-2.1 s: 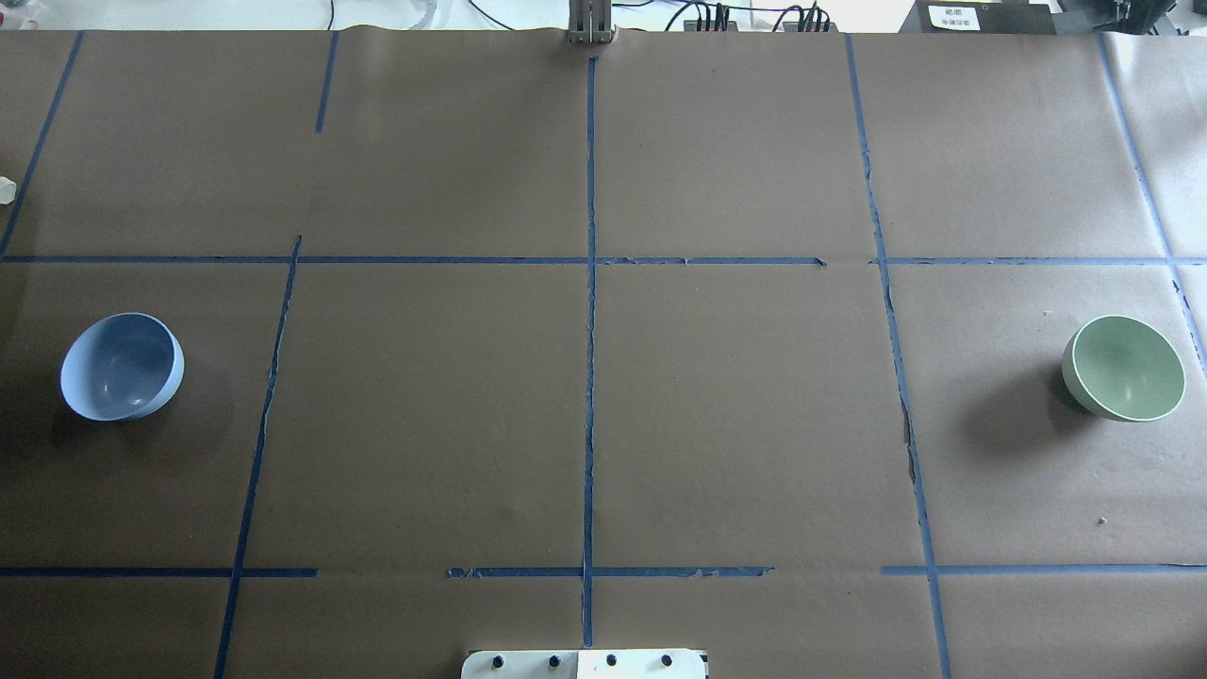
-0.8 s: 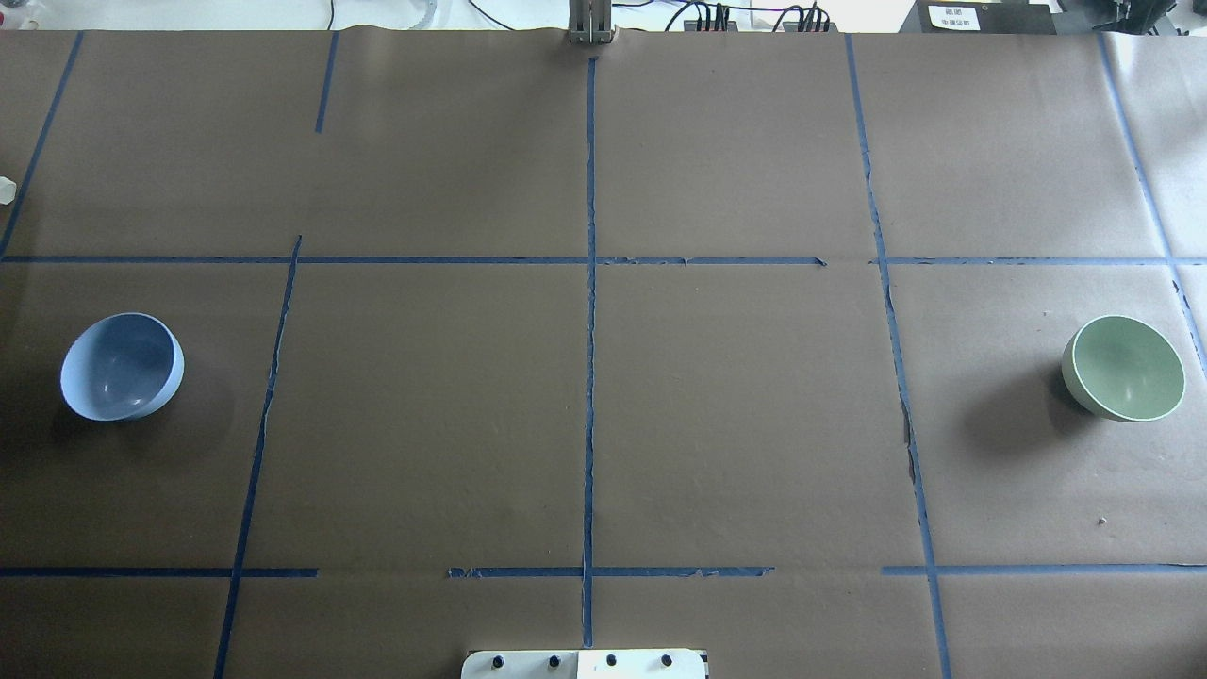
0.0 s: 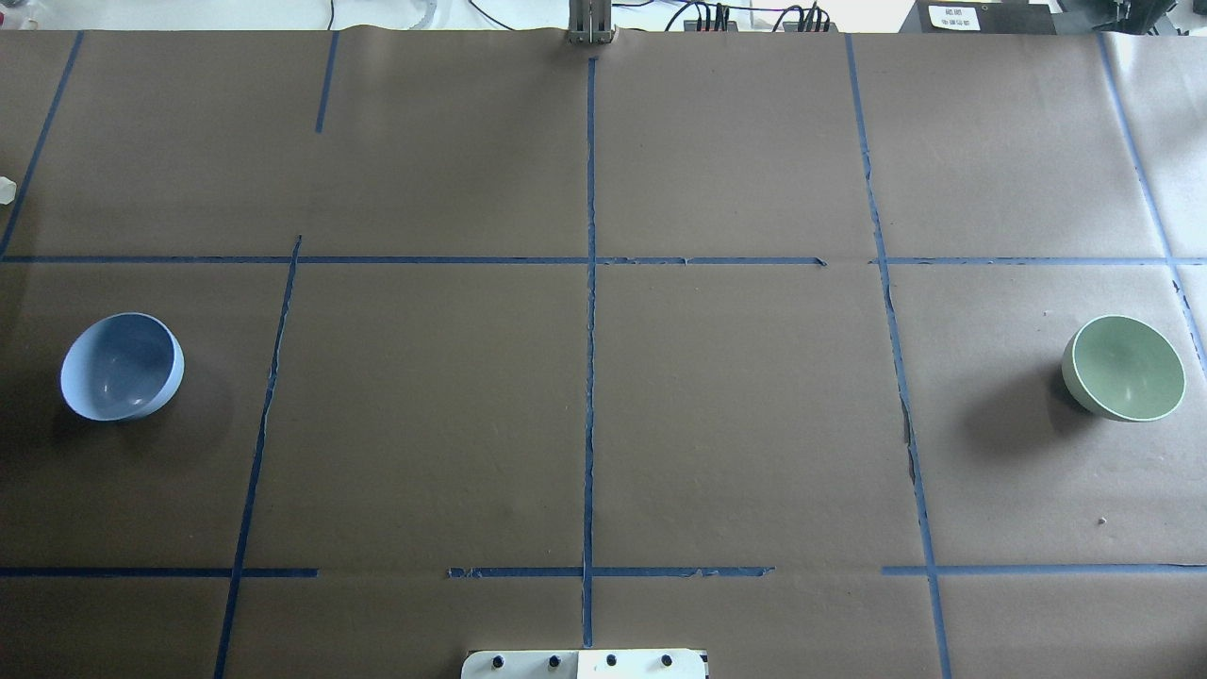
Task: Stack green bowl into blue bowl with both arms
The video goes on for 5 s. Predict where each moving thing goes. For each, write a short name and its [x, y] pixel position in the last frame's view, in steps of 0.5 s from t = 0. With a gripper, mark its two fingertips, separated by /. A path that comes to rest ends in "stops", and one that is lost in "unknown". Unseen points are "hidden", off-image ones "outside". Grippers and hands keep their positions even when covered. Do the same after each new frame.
blue bowl: [123, 366] [123, 366] [134, 359] [147, 351] [159, 343] [345, 335] [559, 335] [597, 387] stops
robot's left gripper: outside outside outside/[53, 361] [48, 383]/[105, 381] [104, 374]/[119, 374] [294, 304]/[297, 303] [516, 362]/[520, 361] [549, 407]/[553, 406] [540, 409]/[560, 404] [505, 366]/[574, 341] [494, 365]/[563, 340]
robot's right gripper: outside outside outside outside outside outside outside outside outside outside [1168, 359]/outside

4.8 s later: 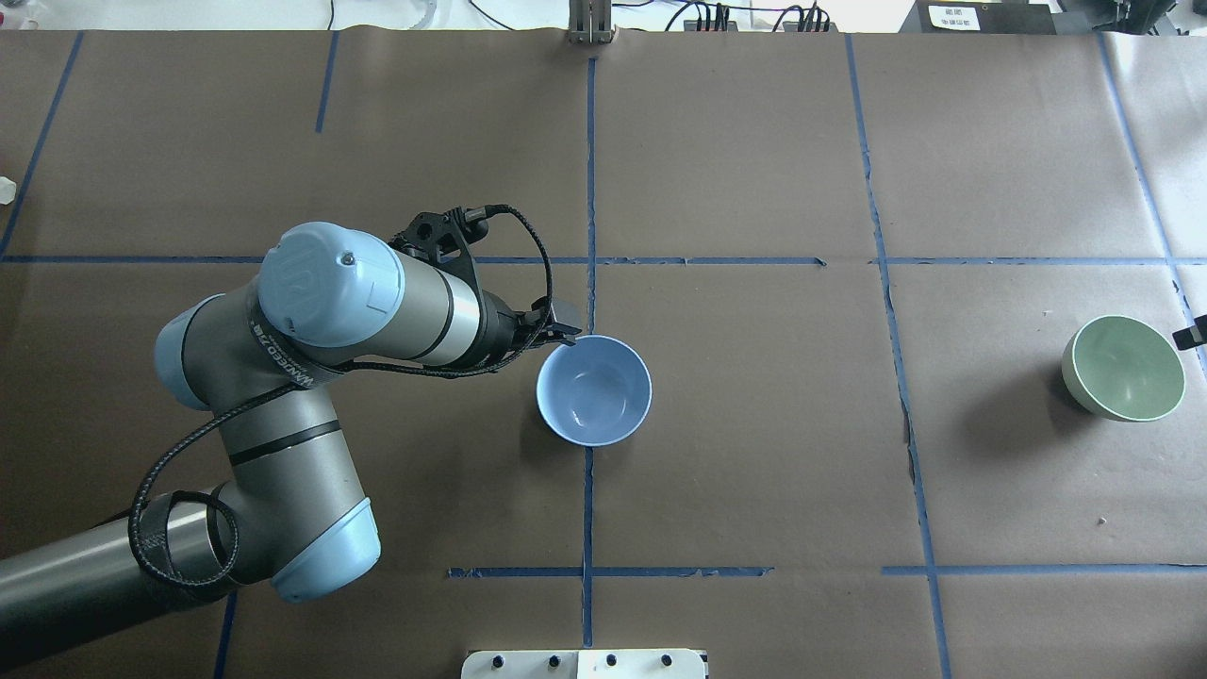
green bowl: [1122, 368] [1122, 368] [1121, 367] [1094, 354] [942, 356] [778, 360] [613, 363] [581, 378] stops
robot's left gripper: [499, 364]/[568, 338] [492, 366]/[560, 341] [489, 366]/[557, 340] [486, 355]/[554, 328] [440, 302]/[510, 264] [416, 279]/[485, 236] [417, 284]/[485, 242] [417, 285]/[486, 243] [417, 286]/[486, 244] [343, 309]/[415, 291] [146, 319]/[219, 325]
robot's right gripper: [1184, 345]/outside [1155, 369]/outside [1149, 379]/[1177, 375] [1133, 360]/[1136, 360] [942, 307]/[945, 308] [675, 346]/[678, 347] [635, 384]/[638, 385] [633, 390]/[637, 391] [613, 374]/[655, 387] [770, 274]/[836, 306] [1039, 246]/[1104, 254]

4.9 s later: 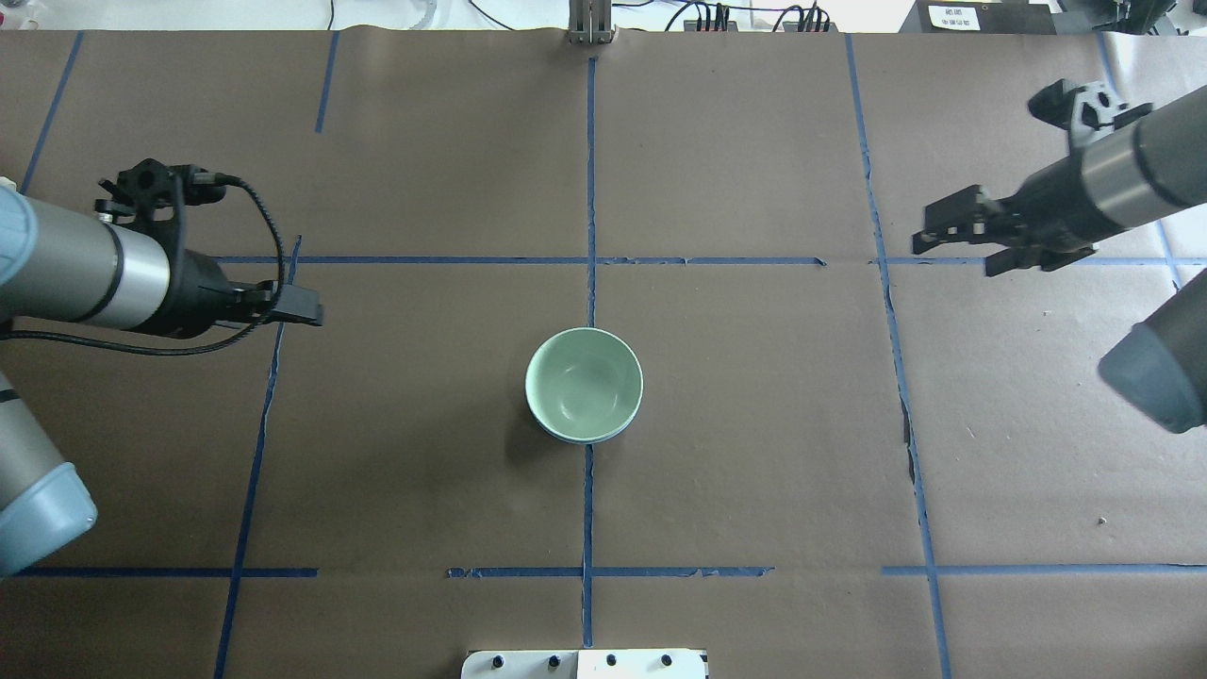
robot's left gripper: [183, 320]/[256, 323] outside outside outside outside outside outside outside outside outside outside
robot's right gripper: [998, 245]/[1063, 257] outside outside outside outside outside outside outside outside stops

